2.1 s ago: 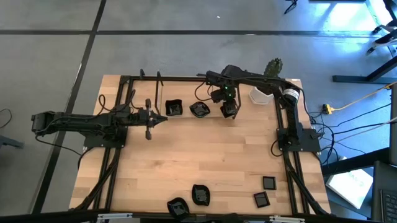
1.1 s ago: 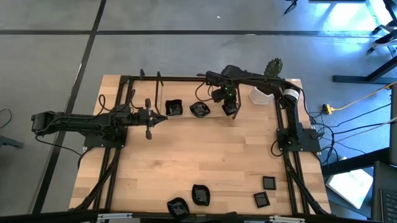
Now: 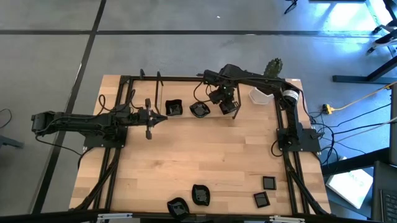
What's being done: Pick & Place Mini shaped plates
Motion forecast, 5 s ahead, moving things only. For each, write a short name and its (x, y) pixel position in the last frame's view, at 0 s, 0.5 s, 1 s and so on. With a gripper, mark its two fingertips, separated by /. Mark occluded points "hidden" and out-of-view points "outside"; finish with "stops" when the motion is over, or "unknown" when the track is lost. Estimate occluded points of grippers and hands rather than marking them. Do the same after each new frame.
robot's right gripper: (226, 102)/(226, 102) (225, 101)/(223, 98) (224, 98)/(223, 96) (234, 90)/(234, 90) (248, 99)/(248, 99) (245, 101)/(245, 101) (241, 104)/(241, 104) (238, 105)/(238, 105) (232, 106)/(232, 106) (231, 106)/(231, 106) (229, 109)/(229, 109)

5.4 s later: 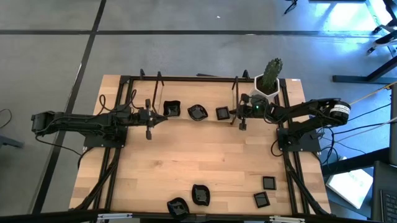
robot's right gripper: (228, 112)/(228, 112) (227, 113)/(227, 113) (231, 108)/(231, 108) (241, 102)/(241, 102) (246, 108)/(246, 108) (240, 128)/(240, 128) (226, 142)/(226, 142) (219, 135)/(219, 135) (219, 128)/(219, 128) (217, 123)/(217, 123) (217, 120)/(217, 120)

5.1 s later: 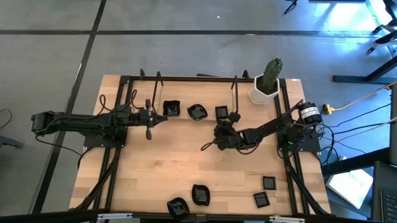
robot's left gripper: (168, 118)/(168, 119) (168, 118)/(168, 119) (168, 118)/(168, 119) (168, 118)/(168, 119) (168, 118)/(168, 119) (168, 118)/(168, 119) (168, 119)/(168, 119) (168, 119)/(168, 119) (168, 119)/(168, 120) (167, 127)/(167, 127) (167, 136)/(167, 136)
robot's right gripper: (217, 120)/(217, 120) (216, 118)/(216, 118) (215, 123)/(215, 123) (218, 118)/(218, 118) (218, 117)/(218, 117) (212, 126)/(212, 126) (207, 130)/(207, 130) (217, 107)/(217, 107) (226, 142)/(226, 142) (237, 149)/(237, 149) (238, 143)/(238, 143)

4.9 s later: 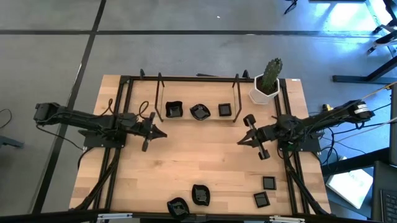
black leaf-shaped mini plate: (178, 208) (178, 208) (178, 208) (178, 208) (178, 208) (178, 208) (179, 207) (180, 205) (181, 204) (182, 171) (193, 134)
robot's left gripper: (167, 136)/(167, 136) (167, 136)/(167, 137) (166, 146)/(166, 146) (172, 168)/(171, 169) (170, 198)/(166, 205) (171, 203)/(166, 212) (174, 203)/(168, 211) (176, 205)/(170, 211) (172, 206)/(172, 206) (171, 183)/(171, 183) (192, 129)/(191, 129)
robot's right gripper: (238, 143)/(238, 143) (247, 145)/(247, 145) (247, 142)/(247, 141) stops

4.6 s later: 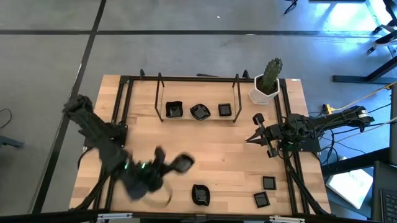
black leaf-shaped mini plate: (182, 164) (196, 127) (201, 112) stops
robot's left gripper: (175, 169)/(175, 169) (193, 124)/(193, 124) (192, 115)/(192, 115) (192, 115)/(192, 115) (193, 112)/(192, 116) (188, 125)/(186, 129) (177, 126)/(177, 126) (172, 125)/(172, 125) stops
robot's right gripper: (246, 141)/(246, 140) (246, 141)/(246, 141) (246, 141)/(246, 141) (246, 141)/(246, 141) (246, 141)/(246, 141) (246, 142)/(246, 141) (246, 142)/(246, 141) (246, 142)/(246, 141) (246, 142)/(246, 141) (245, 150)/(245, 150) (257, 172)/(257, 172)

